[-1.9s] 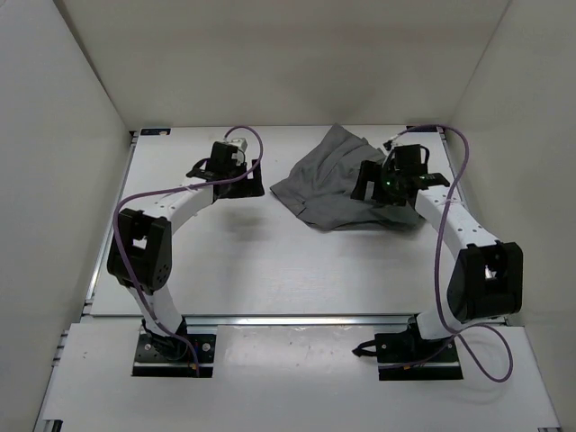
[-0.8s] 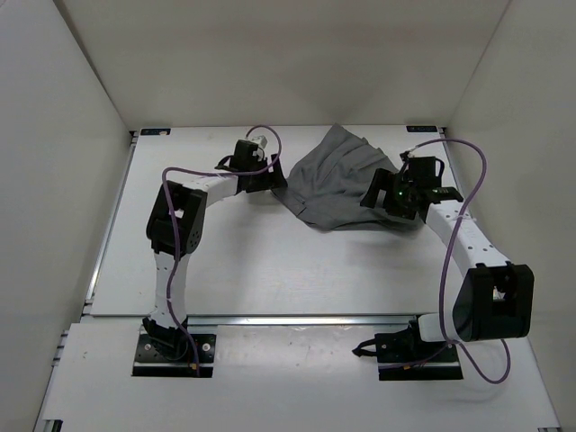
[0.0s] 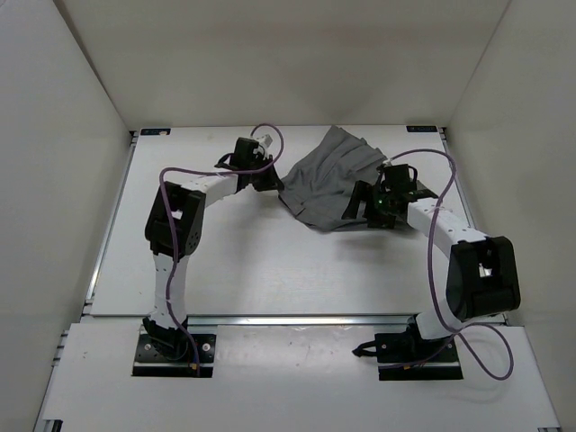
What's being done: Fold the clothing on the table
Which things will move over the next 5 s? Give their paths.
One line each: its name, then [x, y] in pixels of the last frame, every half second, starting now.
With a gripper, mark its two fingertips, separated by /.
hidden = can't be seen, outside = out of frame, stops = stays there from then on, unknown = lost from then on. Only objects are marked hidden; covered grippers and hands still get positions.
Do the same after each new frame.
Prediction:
grey pleated skirt: [347, 186] [300, 188] [219, 186] [253, 203] [292, 219] [313, 229] [311, 224] [308, 206] [308, 206] [302, 200] [298, 196]
robot's left gripper: [283, 185]/[283, 185] [258, 179]/[258, 179] [181, 101]/[181, 101] [305, 199]/[306, 199] [243, 183]/[272, 179] [247, 218]/[274, 215] [243, 213]/[270, 209] [249, 219]/[274, 215] [272, 224]/[292, 221] [310, 222]/[327, 219] [293, 206]/[308, 199]
robot's right gripper: [344, 216]/[366, 223] [327, 205]/[347, 210] [362, 185]/[382, 190] [375, 206]/[397, 212] [359, 218]/[381, 223] [357, 251]/[379, 255] [361, 278]/[364, 279] [355, 151]/[355, 151] [341, 143]/[341, 143] [311, 133]/[311, 133] [310, 141]/[310, 141]

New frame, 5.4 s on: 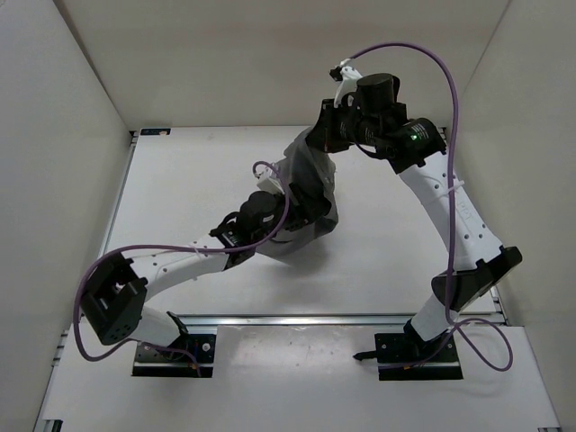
grey pleated skirt: [301, 197] [301, 196] [324, 185] [343, 180] [332, 175] [329, 176] [340, 181] [348, 177] [364, 172] [352, 174] [345, 176]
robot's left gripper: [314, 212]/[331, 205] [324, 218]/[325, 217] [279, 230]/[279, 230] [330, 239]/[346, 235] [302, 202]/[315, 196] [279, 198]/[297, 186] [309, 205]/[319, 199] [312, 196]/[312, 196] [275, 186]/[289, 177] [303, 224]/[312, 206] [308, 206]/[312, 188]
robot's right gripper: [305, 141]/[305, 141] [301, 142]/[301, 142] [365, 115]/[365, 115] [322, 132]/[322, 132] [319, 134]/[319, 134] [327, 132]/[327, 132] [337, 127]/[337, 127] [360, 118]/[360, 118] [368, 117]/[368, 117] [356, 121]/[356, 121] [337, 128]/[337, 128]

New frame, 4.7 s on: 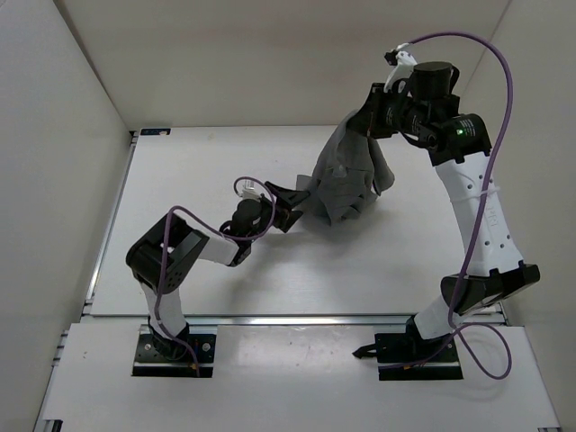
grey pleated skirt: [347, 175] [343, 176] [345, 171] [313, 184] [289, 189] [294, 129] [301, 213] [282, 211] [275, 208] [278, 206] [279, 172]
robot's left gripper: [302, 211]/[308, 193] [309, 203]/[311, 191] [285, 177]/[285, 177] [235, 104]/[235, 104] [239, 170]/[239, 170] [234, 99]/[234, 99] [233, 239]/[257, 231] [284, 259]/[303, 250] [297, 247]/[312, 235] [297, 229]/[297, 228] [277, 139]/[278, 139]
robot's right gripper: [348, 124]/[348, 124] [338, 128]/[338, 128] [371, 120]/[371, 120] [378, 143]/[378, 143] [368, 187]/[368, 187] [380, 124]/[380, 124] [351, 244]/[351, 244] [328, 204]/[328, 204] [325, 210]/[325, 210] [333, 216]/[333, 216] [351, 162]/[351, 162]

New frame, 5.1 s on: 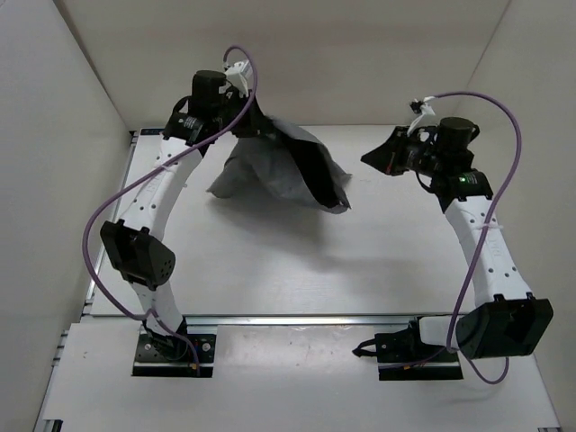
grey pleated skirt: [279, 166] [268, 225] [264, 228] [262, 229] [260, 228] [254, 224] [252, 219] [252, 215] [251, 209] [250, 206] [274, 181]
robot's left gripper: [271, 129]/[273, 129] [240, 279]/[242, 279] [221, 274]/[245, 272] [226, 294]/[245, 284] [228, 284]/[245, 273] [230, 284]/[245, 276] [235, 267]/[235, 267] [239, 258]/[239, 258] [247, 248]/[248, 247] [250, 242]/[251, 242] [251, 214]/[252, 213]
robot's right gripper: [361, 158]/[361, 158] [345, 223]/[346, 223] [325, 253]/[341, 251] [321, 268]/[335, 269] [316, 269]/[318, 269] [313, 255]/[313, 255] [320, 240]/[324, 240] [307, 257]/[319, 258] [302, 253]/[313, 256] [307, 255]/[307, 255] [333, 200]/[333, 200]

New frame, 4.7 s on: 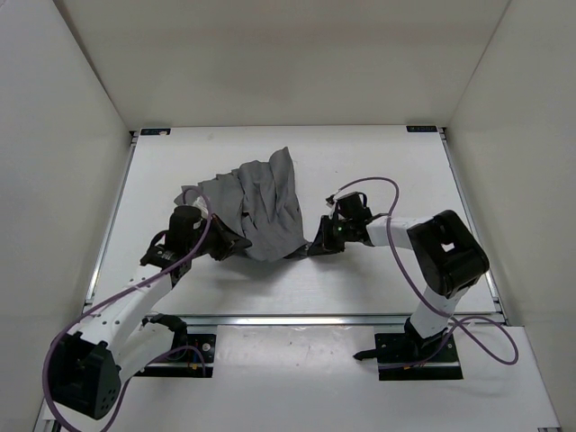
grey pleated skirt: [249, 206] [292, 163] [287, 226] [274, 245] [271, 248] [271, 248] [270, 247] [289, 216] [306, 205] [306, 213] [304, 216]
robot's left gripper: [250, 243]/[251, 242] [249, 136]/[250, 136] [251, 234]/[252, 234] [239, 291]/[240, 291] [224, 299]/[247, 292] [230, 310]/[249, 298] [240, 304]/[242, 303] [237, 251]/[237, 250] [264, 213]/[264, 213] [246, 260]/[267, 253] [253, 271]/[260, 268]
robot's right gripper: [309, 252]/[309, 252] [365, 123]/[365, 123] [367, 215]/[367, 215] [349, 275]/[349, 275] [334, 279]/[353, 282] [336, 280]/[356, 283] [345, 278]/[345, 278] [349, 231]/[349, 231] [362, 240]/[362, 240] [359, 256]/[359, 256] [357, 258]/[357, 258]

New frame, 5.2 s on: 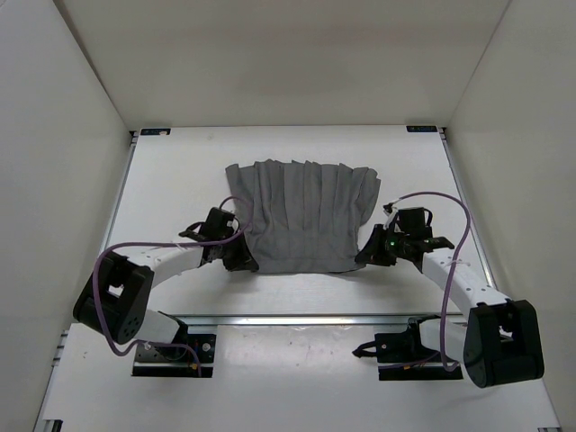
grey pleated skirt: [303, 216] [302, 186] [301, 151] [296, 276] [296, 277] [296, 274] [296, 274] [295, 266] [293, 245] [292, 241] [291, 236]
robot's left gripper: [257, 267]/[257, 267] [254, 155]/[255, 155] [247, 163]/[248, 164] [233, 268]/[234, 268] [243, 241]/[250, 239] [252, 214]/[264, 213] [274, 265]/[274, 265] [266, 258]/[266, 258] [266, 247]/[266, 247] [269, 224]/[273, 223] [244, 243]/[244, 243]
robot's right gripper: [356, 258]/[356, 259] [363, 156]/[363, 156] [369, 175]/[369, 175] [349, 265]/[350, 265] [351, 268]/[351, 268] [352, 247]/[366, 249] [340, 276]/[340, 276] [340, 286]/[340, 286] [341, 236]/[341, 236] [346, 220]/[372, 225] [355, 238]/[380, 245]

